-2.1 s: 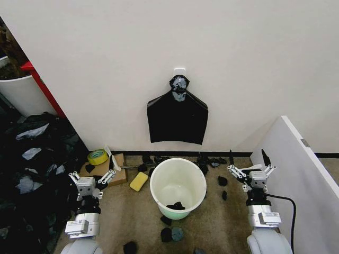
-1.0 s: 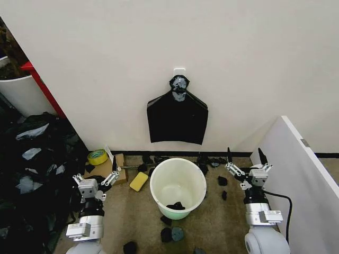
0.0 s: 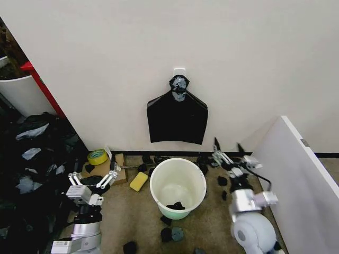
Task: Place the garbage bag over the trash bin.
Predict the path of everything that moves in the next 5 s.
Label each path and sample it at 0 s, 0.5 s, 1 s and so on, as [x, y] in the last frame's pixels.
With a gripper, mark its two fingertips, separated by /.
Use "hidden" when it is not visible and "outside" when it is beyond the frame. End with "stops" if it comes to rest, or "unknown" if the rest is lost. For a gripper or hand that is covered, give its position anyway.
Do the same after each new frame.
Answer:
black garbage bag: [177, 115] [177, 115] [177, 115] [177, 115] [177, 115] [177, 115] [177, 116] [174, 118] [175, 118] [172, 126] [173, 129]
robot's left gripper: [82, 155]/[111, 153] [76, 155]/[105, 152] [75, 158]/[104, 154] [72, 158]/[101, 154] [73, 159]/[101, 154] [75, 160]/[103, 155] [75, 160]/[103, 156] [74, 160]/[103, 155] [73, 160]/[101, 154] stops
robot's right gripper: [234, 142]/[215, 138] [200, 119]/[193, 110] [183, 105]/[178, 94] [181, 100]/[176, 91] [183, 96]/[179, 88] [182, 94]/[181, 92] [180, 102]/[180, 102] [169, 132]/[169, 132] [165, 145]/[165, 146] [162, 165]/[162, 165] [161, 177]/[161, 177]

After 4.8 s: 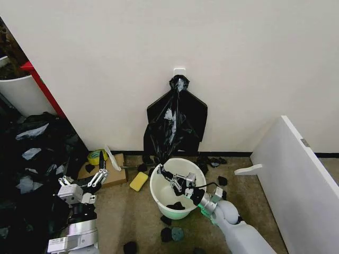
black garbage bag: [171, 129] [175, 130] [177, 124] [177, 124] [177, 124] [177, 124] [177, 123] stops
robot's left gripper: [71, 159]/[100, 153] [71, 158]/[100, 153] [72, 158]/[101, 153] [74, 158]/[102, 153] [71, 159]/[100, 154] [73, 159]/[101, 154] [72, 158]/[100, 153] [104, 142]/[128, 147] [126, 128]/[141, 145] [133, 119]/[146, 137] [142, 122]/[150, 134]
robot's right gripper: [161, 173]/[161, 173] [163, 173]/[163, 173] [181, 162]/[176, 166] [191, 144]/[174, 151] [187, 135]/[171, 144] [187, 136]/[182, 139] [187, 137]/[187, 137] [184, 128]/[184, 128] [176, 127]/[176, 127] stops

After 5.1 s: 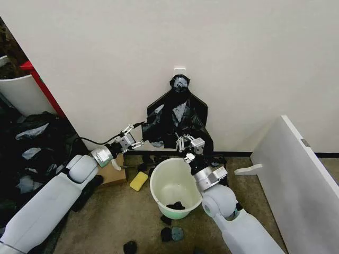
black garbage bag: [177, 121] [172, 121] [169, 125] [169, 135] [172, 148] [177, 156] [179, 160] [179, 166] [177, 175] [174, 178] [175, 185]
robot's left gripper: [144, 123]/[150, 133] [142, 126]/[142, 126] [138, 130]/[138, 130] [134, 142]/[134, 142] [137, 129]/[137, 129] [149, 136]/[149, 136] [152, 146]/[152, 146] [156, 160]/[156, 160] [156, 181]/[156, 181] [145, 184]/[145, 184] [154, 196]/[154, 196]
robot's right gripper: [175, 126]/[175, 126] [179, 126]/[178, 126] [188, 140]/[188, 140] [193, 151]/[193, 151] [206, 141]/[206, 141] [211, 135]/[211, 135] [210, 143]/[210, 143] [210, 148]/[210, 148] [202, 178]/[202, 178] [203, 189]/[203, 189] [205, 202]/[205, 202]

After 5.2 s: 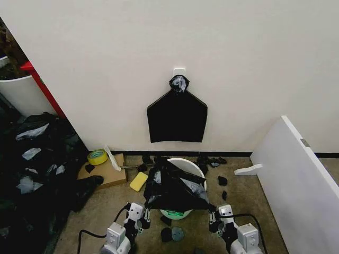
black garbage bag: [175, 188] [176, 193] [177, 193] [176, 194] [176, 194] [176, 194] [176, 195] [175, 195] [175, 196] [175, 196] [171, 197]
robot's left gripper: [153, 200]/[153, 200] [151, 205]/[151, 205] [149, 202]/[149, 202] [147, 202]/[147, 202] [138, 200]/[146, 201] [123, 200]/[144, 204] [133, 202]/[154, 211] [136, 182]/[151, 198] [113, 157]/[131, 170] [85, 150]/[108, 150] [82, 152]/[104, 149]
robot's right gripper: [207, 205]/[207, 205] [209, 211]/[209, 211] [211, 205]/[211, 205] [207, 204]/[207, 204] [212, 207]/[204, 210] [218, 213]/[198, 219] [216, 210]/[194, 216] [213, 185]/[191, 193] [199, 144]/[184, 156] [181, 147]/[172, 161] [181, 154]/[176, 164]

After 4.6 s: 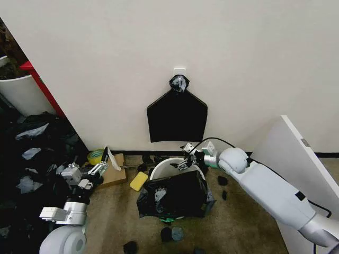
black garbage bag: [175, 196] [170, 197] [164, 198] [166, 190] [168, 183] [167, 180] stops
robot's left gripper: [82, 151]/[104, 149] [82, 152]/[104, 149] [79, 154]/[101, 150] [81, 155]/[103, 149] [79, 154]/[101, 148] [78, 155]/[101, 149] [83, 155]/[105, 150] [84, 156]/[106, 151] [85, 159]/[107, 154] [105, 161]/[125, 159] [130, 168]/[148, 172]
robot's right gripper: [180, 150]/[172, 164] [180, 156]/[176, 164] [181, 163]/[181, 164] [200, 172]/[199, 173] [207, 184]/[206, 184] [203, 191]/[201, 190] [207, 167]/[195, 166] [195, 171]/[174, 178] [191, 177]/[180, 181] [187, 178]/[187, 178] [187, 173]/[187, 173]

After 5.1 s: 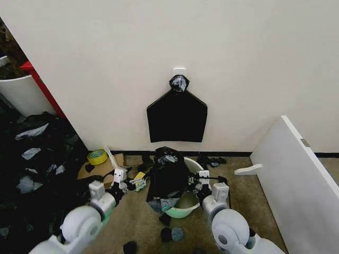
black garbage bag: [168, 179] [168, 179] [168, 179] [168, 179] [165, 176] [163, 175] [162, 179] [161, 178] [167, 171] [166, 166] [166, 162]
pale green trash bin: [180, 187] [179, 187] [179, 187] [179, 187] [174, 186] [171, 184] [167, 189] [162, 194] [159, 187] [159, 176] [160, 171]
robot's left gripper: [132, 169]/[149, 173] [142, 163]/[158, 167] [151, 169]/[167, 174] [159, 176]/[166, 178] [158, 174]/[158, 174] [149, 176]/[149, 176] [145, 173]/[145, 173] [143, 173]/[143, 173] [142, 166]/[142, 167] [142, 151]/[143, 151] [143, 148]/[143, 148]
robot's right gripper: [187, 173]/[187, 173] [187, 170]/[187, 170] [187, 169]/[187, 169] [186, 171]/[186, 171] [187, 171]/[187, 171] [192, 166]/[192, 166] [190, 162]/[190, 162] [193, 166]/[193, 166] [201, 178]/[200, 178] [191, 191]/[191, 191] [192, 188]/[186, 189]

